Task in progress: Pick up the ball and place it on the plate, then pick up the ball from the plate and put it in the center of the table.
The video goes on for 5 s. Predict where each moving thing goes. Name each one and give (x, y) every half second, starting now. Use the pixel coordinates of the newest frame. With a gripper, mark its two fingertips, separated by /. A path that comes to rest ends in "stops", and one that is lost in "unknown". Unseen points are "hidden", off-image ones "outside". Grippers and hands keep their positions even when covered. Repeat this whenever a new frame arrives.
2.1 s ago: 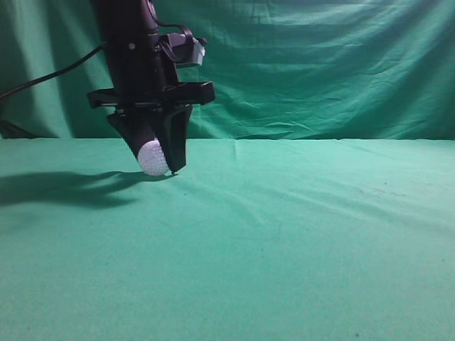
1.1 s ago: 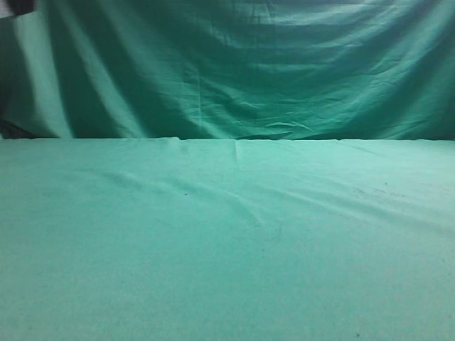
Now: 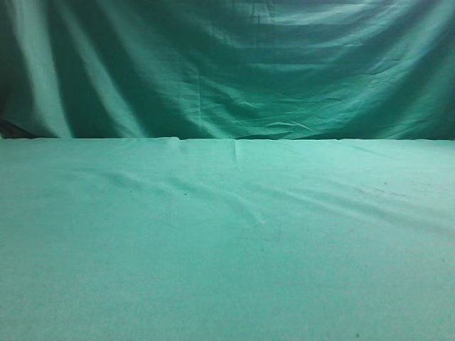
white dimpled ball: hidden hidden hidden (128, 183) (255, 197) (353, 200) (391, 195) (377, 192) (361, 189) stops

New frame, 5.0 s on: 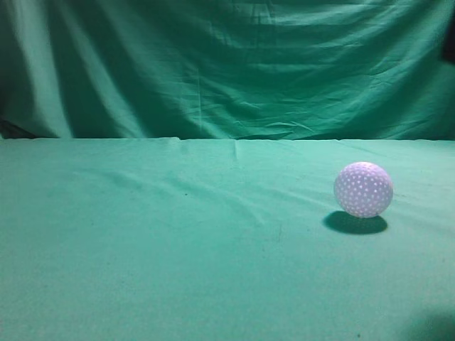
white dimpled ball: (363, 190) (363, 190) (351, 173) (277, 113) (168, 73) (138, 151) (137, 157) stops
right gripper: outside (355, 172)/(414, 157) (325, 201)/(382, 185) (256, 135)/(297, 132) (148, 90)/(187, 91) (121, 172)/(158, 167) (108, 116)/(161, 115) outside outside outside outside

